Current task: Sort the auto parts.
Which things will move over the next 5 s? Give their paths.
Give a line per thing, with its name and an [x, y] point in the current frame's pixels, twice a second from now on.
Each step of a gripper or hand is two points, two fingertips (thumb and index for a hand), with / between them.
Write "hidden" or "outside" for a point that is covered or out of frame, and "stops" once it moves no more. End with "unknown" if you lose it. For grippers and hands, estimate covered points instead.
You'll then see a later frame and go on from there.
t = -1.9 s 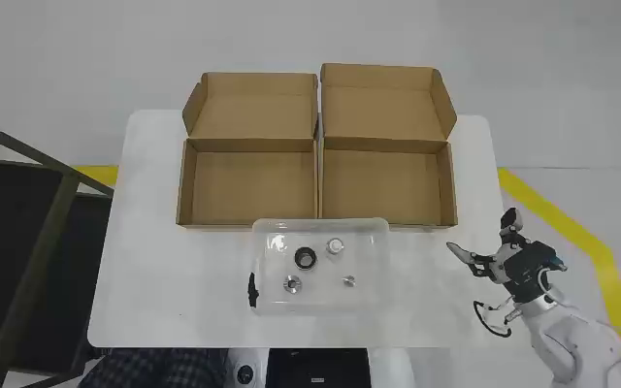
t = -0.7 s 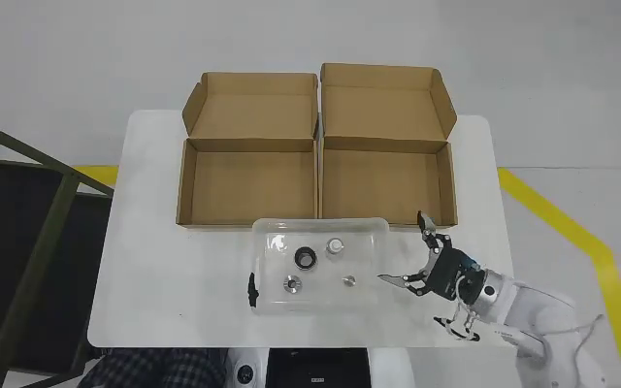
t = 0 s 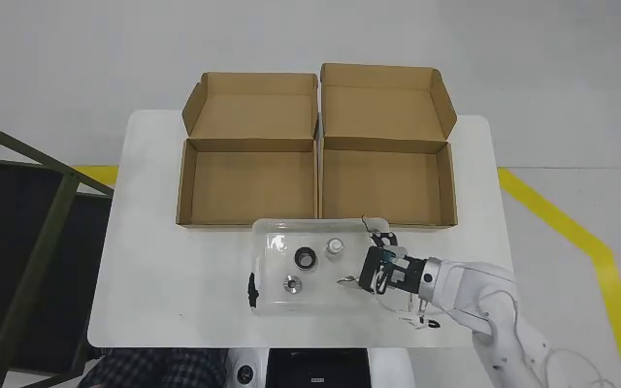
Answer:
white plastic bottle: [335, 248] [335, 248] [335, 249] [334, 252] [338, 247] [349, 230] [360, 213] [390, 191] [391, 190] [368, 187] [358, 176]
robot's right gripper: [338, 286]/[359, 220] [327, 291]/[343, 226] [324, 286]/[337, 229] [323, 263]/[329, 240] [321, 276]/[324, 256] [320, 270]/[325, 247] [354, 222]/[360, 198] [393, 196]/[398, 174] [392, 196]/[398, 174] [358, 193]/[367, 175] [351, 175]/[363, 162]

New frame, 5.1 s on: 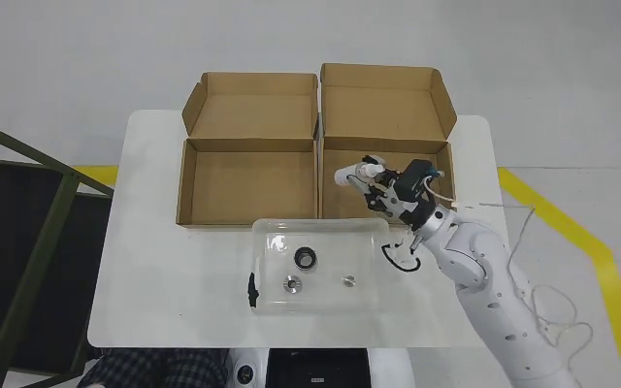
white plastic bottle: [357, 174] [351, 167] [344, 162] stops
robot's right gripper: [348, 175]/[359, 162] [337, 170]/[348, 157] [334, 163]/[345, 151] [330, 166]/[343, 152] [326, 181]/[364, 138] [337, 231]/[370, 172] [341, 279]/[361, 212] [344, 301]/[357, 234] [348, 301]/[357, 238] [349, 297]/[352, 248] [347, 282]/[348, 268]

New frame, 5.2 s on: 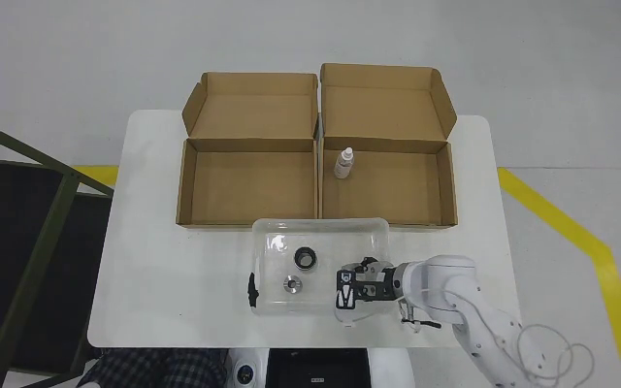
small metal part with yellowish cap: hidden [338, 269] [329, 251] [343, 233] [354, 223] [365, 213] [359, 209] [360, 199] [363, 186] hidden hidden
robot's right gripper: [346, 281]/[346, 273] [336, 273]/[337, 264] [325, 256]/[327, 246] [336, 238]/[339, 228] [354, 220]/[358, 209] [359, 219]/[363, 207] [354, 215]/[358, 204] [357, 200]/[361, 192] [355, 186]/[359, 179] [360, 184]/[364, 178] [360, 184]/[363, 178]

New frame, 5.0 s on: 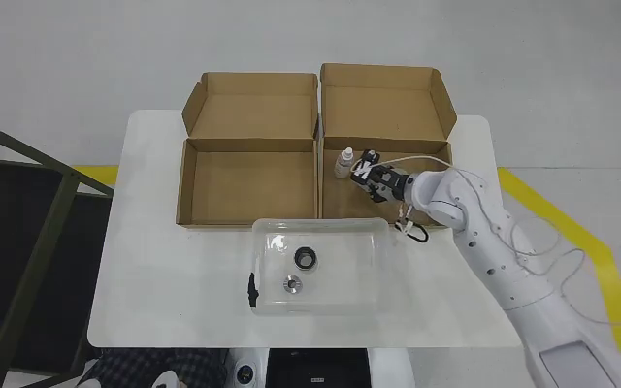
robot's right gripper: [360, 184]/[364, 178] [352, 190]/[363, 168] [352, 196]/[373, 155] [338, 251]/[354, 193] [322, 287]/[332, 230] [313, 286]/[320, 235] [303, 280]/[308, 236] [298, 277]/[303, 237] [293, 275]/[296, 246] [291, 272]/[294, 242] [294, 266]/[299, 232]

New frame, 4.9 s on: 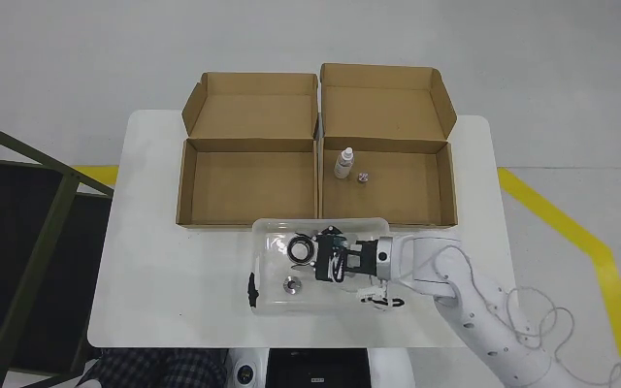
dark metal sleeve: [301, 249] [319, 233] [339, 222] [349, 214] [345, 212] [326, 210] [304, 195] [291, 186] hidden hidden hidden
human hand on the right: outside outside outside outside outside outside outside [58, 385]/[100, 371] [66, 381]/[106, 366] [71, 378]/[111, 361] [70, 378]/[110, 360]
robot's right gripper: [293, 268]/[297, 234] [309, 252]/[316, 214] [327, 242]/[336, 203] [338, 232]/[350, 193] [337, 229]/[349, 190] [308, 234]/[317, 198] [290, 206]/[302, 176] [279, 201]/[290, 173] [280, 202]/[290, 177] [283, 205]/[292, 180] [285, 207]/[293, 180]

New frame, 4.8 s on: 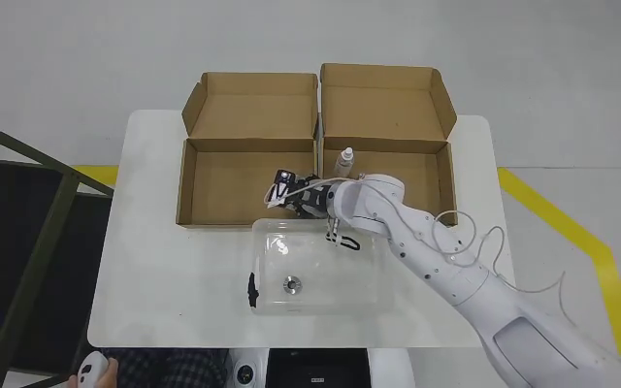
silver flanged fitting: [292, 284] [292, 284] [292, 284] [292, 284] [292, 284] [292, 284] [292, 284] hidden [290, 276] [298, 265] [312, 246]
robot's right gripper: [284, 206]/[292, 181] [282, 207]/[292, 175] [272, 219]/[285, 170] [284, 276]/[290, 214] [304, 295]/[306, 239] [306, 296]/[307, 248] [296, 300]/[295, 258] [287, 299]/[286, 270] [284, 293]/[283, 274] [285, 278]/[286, 257] [301, 258]/[305, 235]

